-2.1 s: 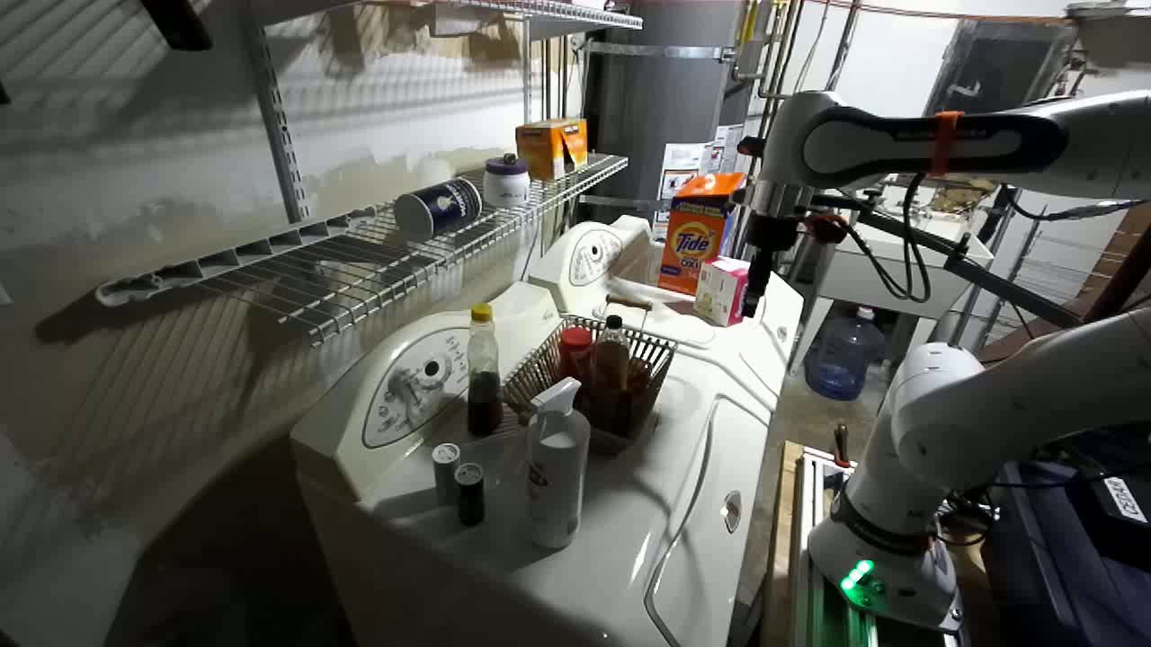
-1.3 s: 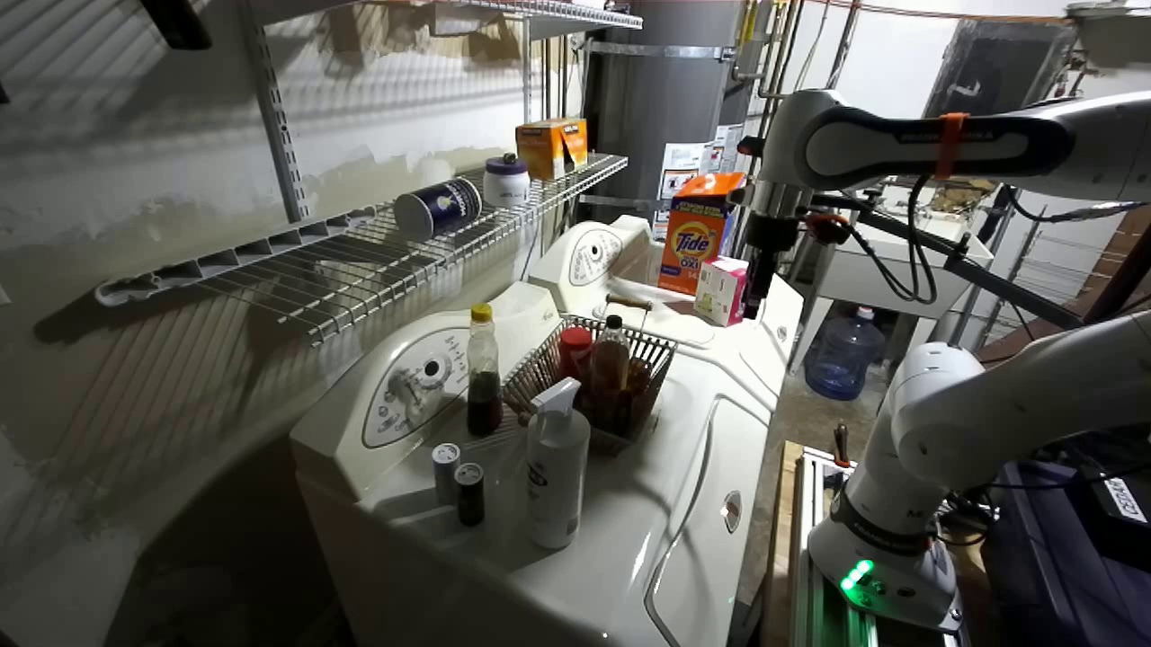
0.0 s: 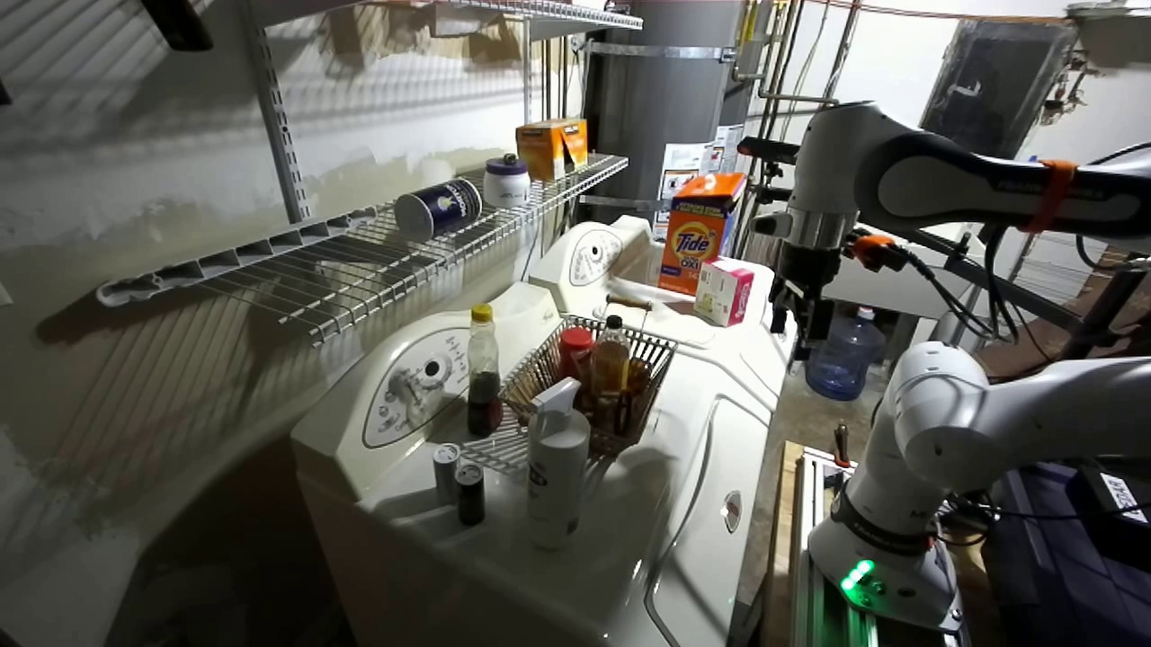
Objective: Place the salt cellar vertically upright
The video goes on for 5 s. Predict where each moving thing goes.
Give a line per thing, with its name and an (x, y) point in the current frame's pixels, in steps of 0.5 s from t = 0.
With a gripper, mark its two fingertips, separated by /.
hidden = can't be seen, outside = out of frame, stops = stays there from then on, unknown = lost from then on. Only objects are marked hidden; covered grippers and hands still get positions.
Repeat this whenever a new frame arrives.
gripper: (777, 332)/(798, 357) (732, 322)/(757, 353) (630, 320)/(659, 362) (551, 264)/(573, 308) (539, 254)/(561, 298) (515, 243)/(541, 289) (467, 211)/(499, 256) (444, 177)/(473, 221) (432, 178)/(458, 220) (417, 184)/(444, 225) (421, 188)/(449, 226)

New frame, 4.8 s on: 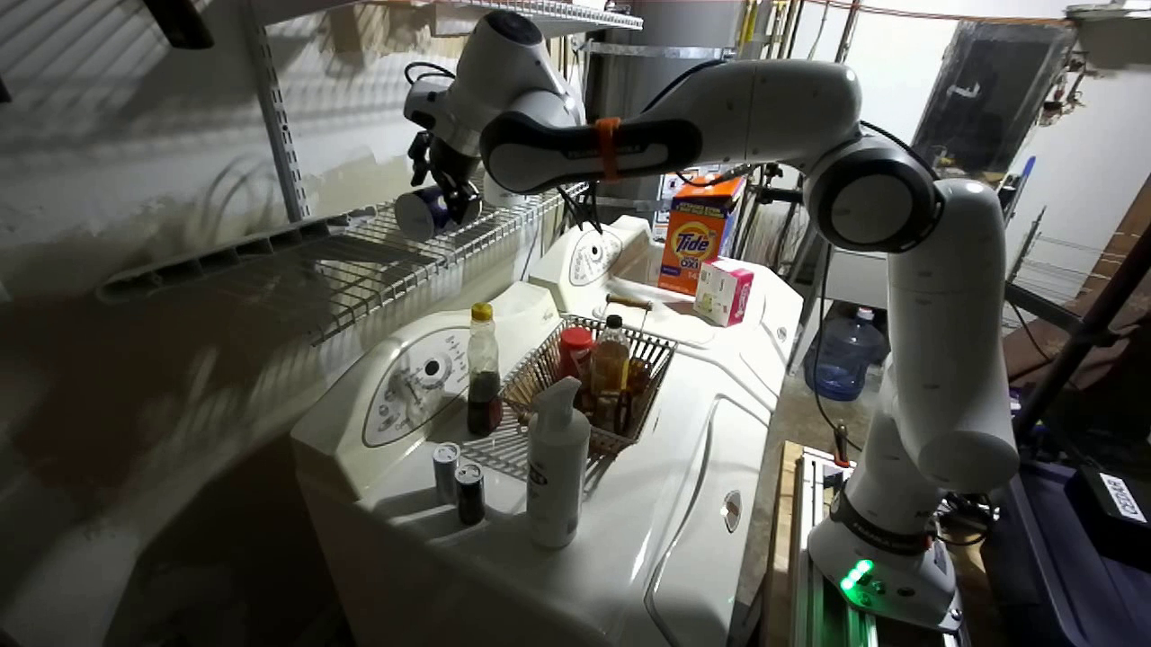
dark blue cylindrical salt container: (439, 208) (439, 208) (437, 208) (437, 207) (436, 203) (430, 184) (417, 163) (413, 160) (415, 164) (425, 177) (431, 186)
gripper: (417, 185)/(445, 225) (421, 189)/(445, 221) (421, 188)/(449, 224) (420, 192)/(447, 228) (421, 191)/(443, 224) (422, 171)/(432, 205) (413, 150)/(411, 180) (414, 151)/(400, 170) (418, 155)/(404, 166) (429, 171)/(416, 185) (438, 182)/(423, 193)

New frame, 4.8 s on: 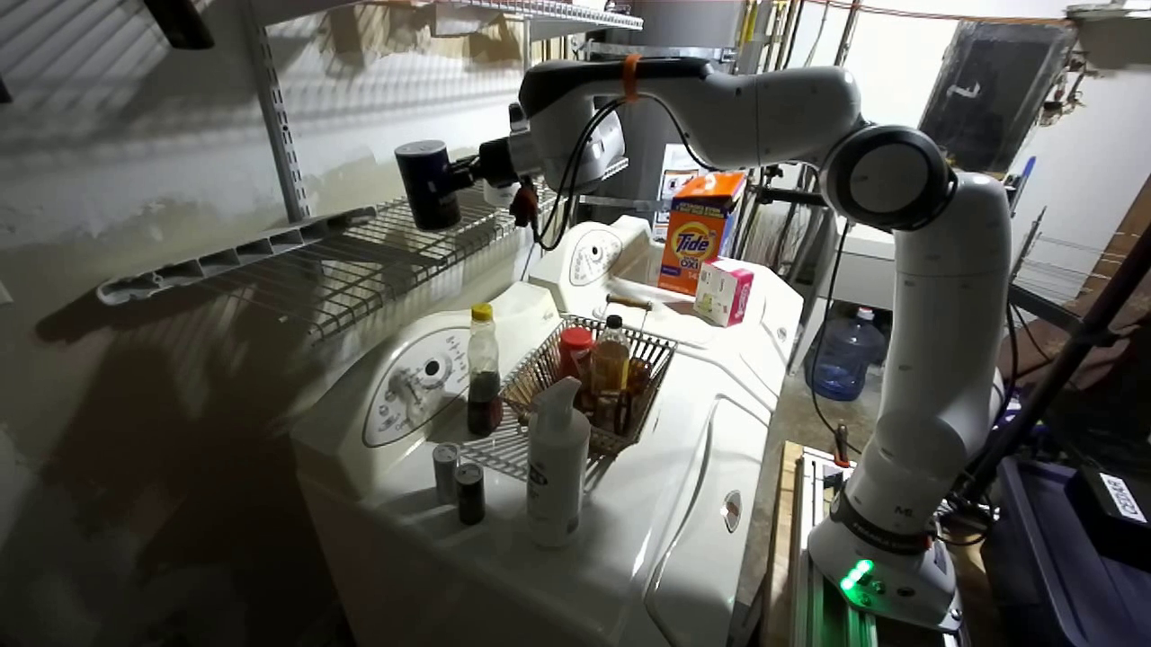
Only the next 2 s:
gripper: (432, 179)/(418, 191) (443, 185)/(427, 198) (454, 170)/(435, 184) (469, 141)/(443, 159) (496, 160)/(470, 192)

